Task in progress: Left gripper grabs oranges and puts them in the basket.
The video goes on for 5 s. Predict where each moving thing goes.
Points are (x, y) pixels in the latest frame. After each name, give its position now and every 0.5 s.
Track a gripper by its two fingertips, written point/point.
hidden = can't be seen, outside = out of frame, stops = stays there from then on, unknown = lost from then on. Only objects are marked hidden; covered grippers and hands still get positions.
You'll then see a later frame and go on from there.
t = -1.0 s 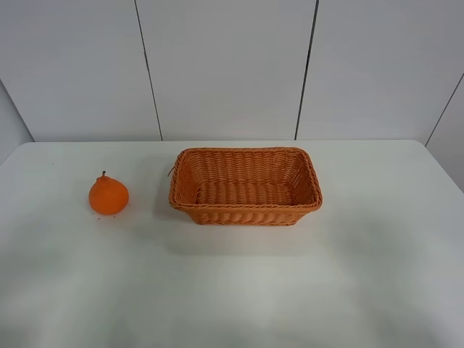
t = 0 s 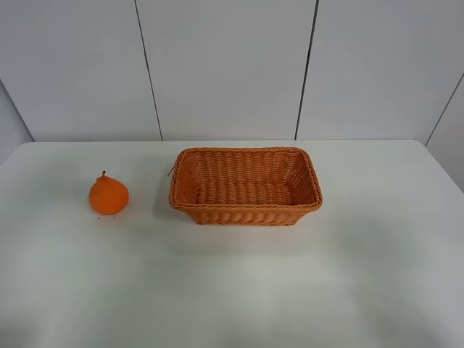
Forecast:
orange with stem: (109, 196) (109, 196) (109, 196) (106, 194) (99, 190) (91, 125) (173, 115) (245, 172) (241, 191) (247, 190) (249, 190)
black robot gripper: outside outside (78, 171)/(115, 168) (91, 190)/(118, 190) (91, 183)/(103, 189) (81, 119)/(95, 124) (165, 109)/(177, 114) (238, 165)/(249, 171) (227, 184)/(258, 193) (197, 139)/(234, 146) (149, 121)/(186, 126)

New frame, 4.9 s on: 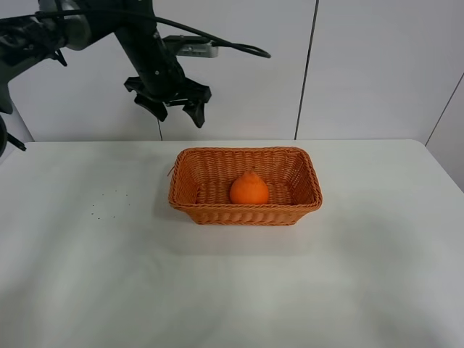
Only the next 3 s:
black robot gripper: (162, 121)/(199, 128) (79, 118)/(118, 118) (58, 119)/(99, 117) (10, 133)/(46, 132) outside outside outside

